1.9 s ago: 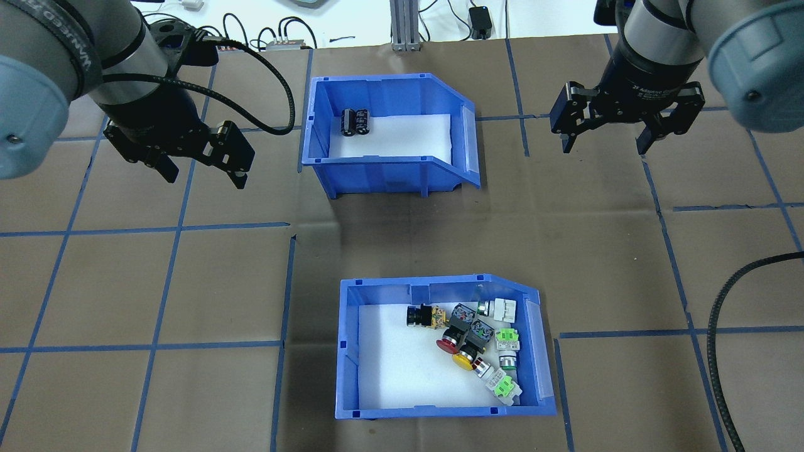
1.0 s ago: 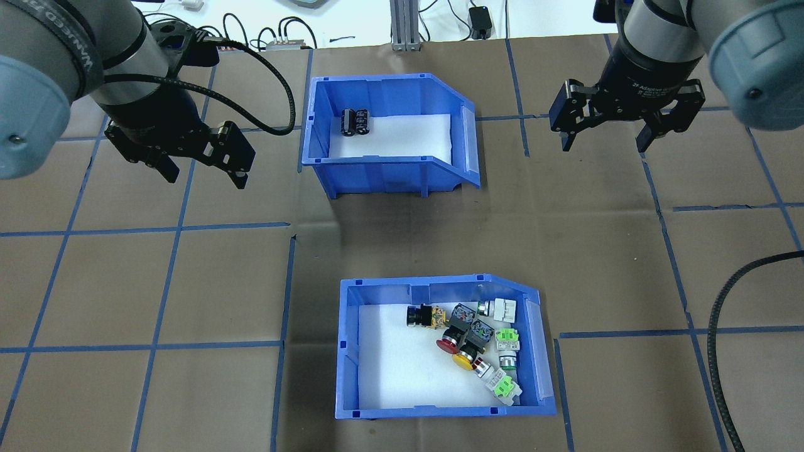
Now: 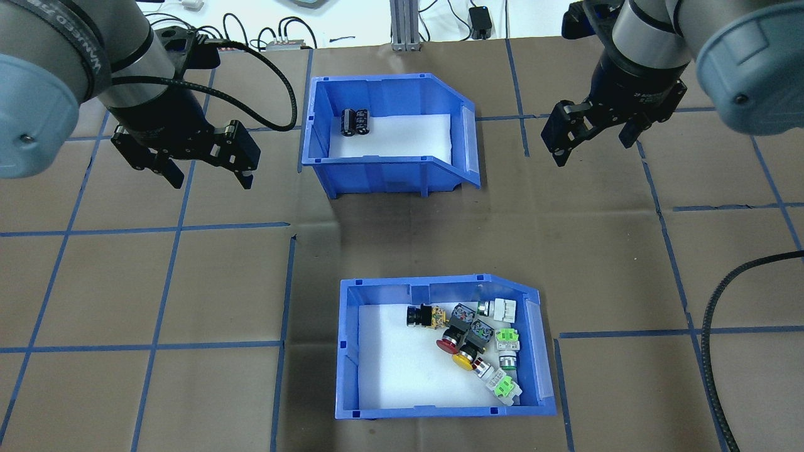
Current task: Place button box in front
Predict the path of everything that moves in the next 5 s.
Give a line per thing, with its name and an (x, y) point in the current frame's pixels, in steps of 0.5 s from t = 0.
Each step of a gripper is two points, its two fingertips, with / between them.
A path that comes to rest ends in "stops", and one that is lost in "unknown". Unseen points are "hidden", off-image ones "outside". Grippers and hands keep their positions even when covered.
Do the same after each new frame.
blue bin of push buttons: (445, 347) (445, 347) (445, 347) (445, 347) (445, 347) (445, 347) (445, 347) (445, 347) (444, 348) (427, 321) (382, 260)
blue bin with black capacitors: (391, 134) (391, 134) (391, 134) (391, 134) (391, 134) (391, 134) (391, 134) (393, 134) (422, 118) (527, 103) (620, 126)
robot's left gripper: (184, 183)/(248, 185) (217, 239)/(281, 217) (288, 315)/(334, 266) (363, 377)/(379, 314) (397, 412)/(403, 346) (416, 443)/(419, 375) outside/(427, 387) (427, 442)/(427, 406) (428, 420)/(428, 420) (409, 380)/(409, 380) (351, 310)/(351, 309)
robot's right gripper: (560, 160)/(622, 142) (560, 149)/(605, 114) (536, 131)/(556, 86) (456, 128)/(467, 83) (387, 166)/(392, 123) (361, 192)/(364, 151) (367, 185)/(368, 173) (375, 171)/(375, 170) (409, 149)/(409, 148) (518, 134)/(517, 133) (637, 164)/(637, 164)

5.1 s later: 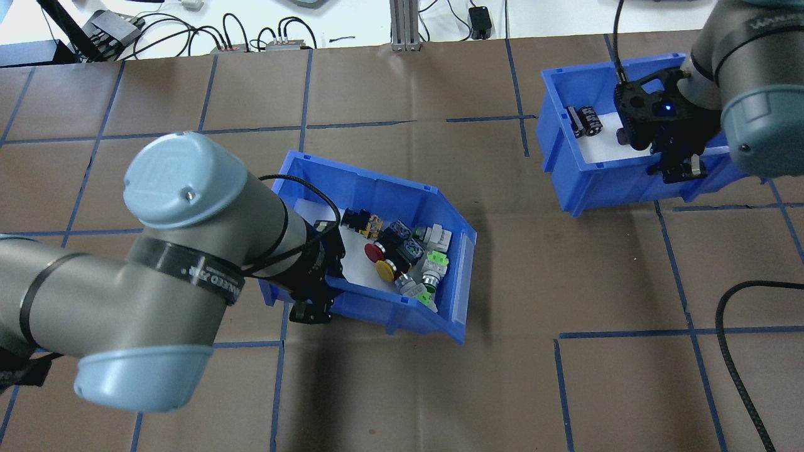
blue bin of push buttons: (371, 245) (357, 169) (369, 115) (390, 87) (406, 70) (420, 59) (430, 63) (441, 89) (439, 118) (433, 131) (433, 131)
blue bin with black capacitors: (641, 132) (641, 186) (635, 234) (627, 250) (619, 240) (621, 220) (616, 218) (590, 243) (560, 269) (537, 292) (509, 303)
robot's left gripper: (341, 289)/(341, 289) (345, 165)/(345, 165) (380, 86)/(380, 86) (400, 64)/(400, 64) (414, 48)/(414, 47) (422, 34)/(422, 33) (432, 39)/(429, 25) (452, 75)/(448, 55) (441, 117)/(437, 72) (406, 140)/(413, 92) (326, 147)/(357, 102)
robot's right gripper: (652, 174)/(652, 173) (665, 232)/(665, 232) (659, 294)/(659, 293) (632, 318)/(632, 318) (628, 308)/(628, 308) (636, 272)/(636, 272) (637, 269)/(637, 269) (596, 292)/(596, 292) (557, 327)/(557, 327) (527, 350)/(527, 350) (499, 365)/(499, 365)

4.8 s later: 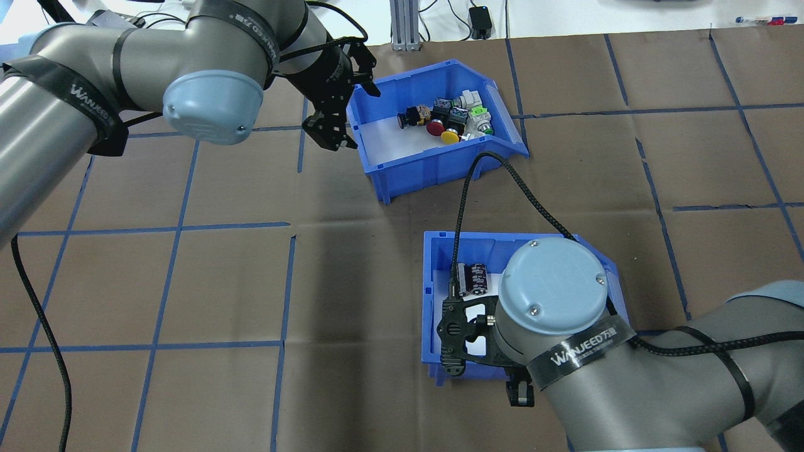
blue bin with black capacitors: (521, 305) (485, 297) (472, 296) (466, 291) (465, 296) (467, 302) stops
robot's left gripper: (354, 146)/(376, 98) (278, 145)/(324, 109) (221, 145)/(283, 136) (187, 151)/(253, 153) (162, 148)/(233, 151) (164, 158)/(235, 160) stops
robot's right gripper: (511, 365)/(511, 365) (470, 358)/(470, 358) (458, 355)/(458, 355) (452, 351)/(452, 348) (449, 380)/(449, 320) (445, 357)/(445, 295) (465, 331)/(469, 267) (538, 259)/(565, 201) (569, 172)/(624, 139) (563, 111)/(628, 103) (573, 121)/(642, 121)

